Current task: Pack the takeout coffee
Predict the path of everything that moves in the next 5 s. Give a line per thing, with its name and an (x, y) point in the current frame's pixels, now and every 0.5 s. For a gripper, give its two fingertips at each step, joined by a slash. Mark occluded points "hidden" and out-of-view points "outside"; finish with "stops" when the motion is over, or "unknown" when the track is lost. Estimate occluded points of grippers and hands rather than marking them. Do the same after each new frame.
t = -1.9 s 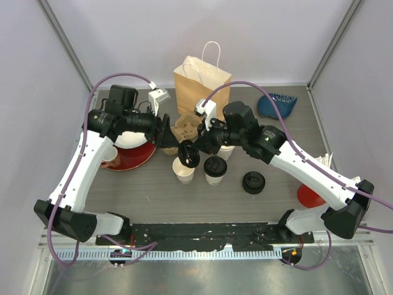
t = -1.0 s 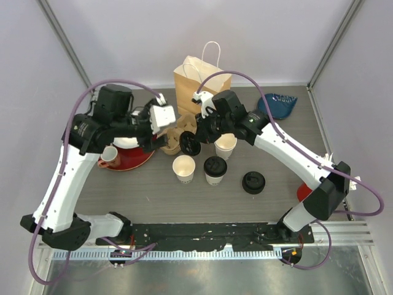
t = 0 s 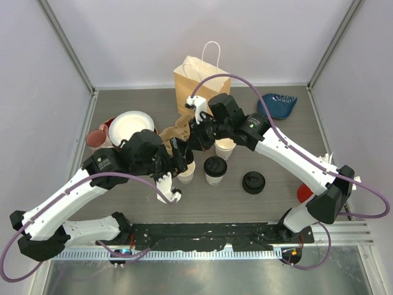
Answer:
black plastic lid: (183, 152) (182, 154) (183, 158) (179, 135) (184, 147) (186, 154) (186, 156) (187, 158) (184, 159) (183, 162) (183, 165)
robot's left gripper: (186, 145)/(171, 157) (177, 148)/(173, 151) (173, 151)/(172, 157) (173, 142)/(176, 144) (180, 159)/(182, 161) (180, 160)/(182, 161) (180, 160)/(182, 162) (170, 154)/(182, 160) (138, 142)/(155, 145) (138, 148)/(154, 150) (140, 148)/(156, 150)
robot's right gripper: (187, 147)/(187, 147) (185, 149)/(186, 148) (190, 143)/(200, 134) (211, 140)/(223, 126) (189, 150)/(193, 139) (184, 148)/(186, 139) (184, 148)/(185, 143) (188, 148)/(188, 148) (188, 149)/(188, 149) (187, 156)/(187, 155) (185, 155)/(186, 155)

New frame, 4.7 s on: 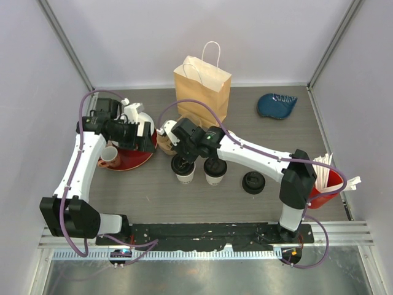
robot's left gripper: (139, 148)/(155, 150) (140, 148)/(156, 150) (141, 148)/(157, 151) (142, 148)/(158, 151) (143, 148)/(158, 151) (147, 150)/(158, 152) (162, 162)/(167, 162) (167, 165)/(170, 165) (169, 167)/(172, 167) (170, 170)/(171, 170) (172, 170)/(172, 170)
robot's right gripper: (186, 156)/(186, 156) (187, 157)/(187, 156) (187, 159)/(187, 159) (187, 159)/(187, 159) (185, 161)/(187, 158) (182, 163)/(189, 153) (193, 150)/(195, 148) (194, 161)/(196, 160) (192, 166)/(195, 165) stops

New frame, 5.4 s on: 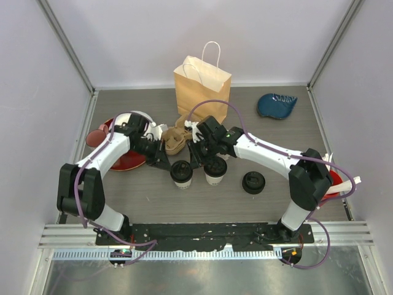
robot's left gripper: (171, 170)/(172, 169) (170, 167)/(170, 167) (172, 167)/(172, 167) (168, 165)/(169, 165) (166, 163)/(172, 166) (166, 159)/(172, 163) (160, 156)/(167, 159) (158, 159)/(166, 163) stops
robot's right gripper: (191, 169)/(194, 167) (189, 169)/(196, 164) (182, 166)/(194, 155) (179, 171)/(189, 154) (180, 172)/(189, 155) (176, 178)/(184, 160) (182, 181)/(179, 160) (179, 183)/(174, 162) (176, 185)/(171, 164) (176, 184)/(172, 165) (176, 184)/(175, 165)

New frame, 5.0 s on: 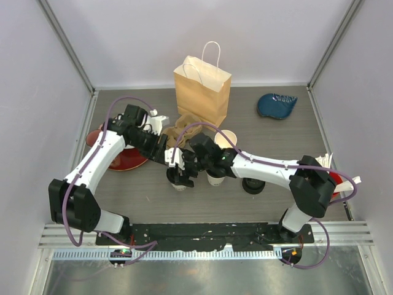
robot's left gripper: (160, 160)/(167, 163) (161, 161)/(168, 164) (161, 162)/(168, 164) (162, 167)/(167, 168) (161, 169)/(165, 169) (165, 170)/(168, 170) (170, 170)/(170, 170) stops
robot's right gripper: (176, 184)/(175, 165) (174, 184)/(176, 165) (171, 185)/(176, 166) (170, 183)/(176, 164) (171, 179)/(180, 162) (171, 179)/(180, 161) (173, 178)/(182, 162) (174, 179)/(183, 161) (174, 180)/(184, 161) (175, 179)/(185, 162) (177, 174)/(183, 163)

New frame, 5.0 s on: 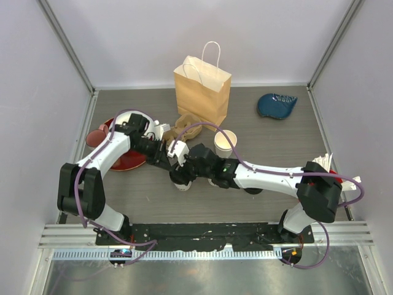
robot's left gripper: (171, 169)/(172, 169) (172, 169)/(172, 169) (173, 170)/(173, 170) (172, 170)/(172, 170) (171, 168)/(171, 168) (168, 165)/(169, 165) (164, 162)/(170, 164) (164, 162)/(166, 163) (164, 173)/(167, 173) (167, 174)/(169, 175) (169, 176)/(170, 176)
robot's right gripper: (176, 175)/(183, 163) (175, 176)/(184, 162) (177, 179)/(187, 164) (178, 177)/(188, 162) (178, 171)/(189, 157) (180, 168)/(188, 159) (188, 161)/(196, 157) (188, 162)/(192, 160) (182, 167)/(189, 162) stops

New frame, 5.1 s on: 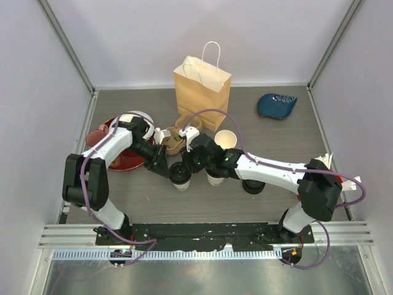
black plastic lid: (180, 173) (180, 173) (180, 172) (175, 171) (167, 172) (160, 171) (159, 172) stops
white paper cup: (181, 176) (181, 176) (181, 176) (176, 175) (168, 176) (161, 174) (160, 176) stops
robot's left gripper: (169, 176)/(170, 176) (171, 177)/(171, 177) (171, 177)/(171, 177) (163, 170)/(166, 170) (151, 152)/(157, 153) (146, 149)/(153, 150) (146, 149)/(153, 150) (148, 148)/(154, 149) (178, 146)/(182, 148) (202, 158)/(206, 158) (205, 158)/(208, 159)
robot's right gripper: (183, 167)/(187, 164) (184, 168)/(188, 165) (184, 168)/(188, 166) (180, 166)/(184, 164) (171, 166)/(175, 164) (162, 166)/(168, 162) (161, 168)/(170, 161) (162, 164)/(172, 156) (212, 154)/(224, 148) (225, 159)/(237, 157) (224, 161)/(231, 161)

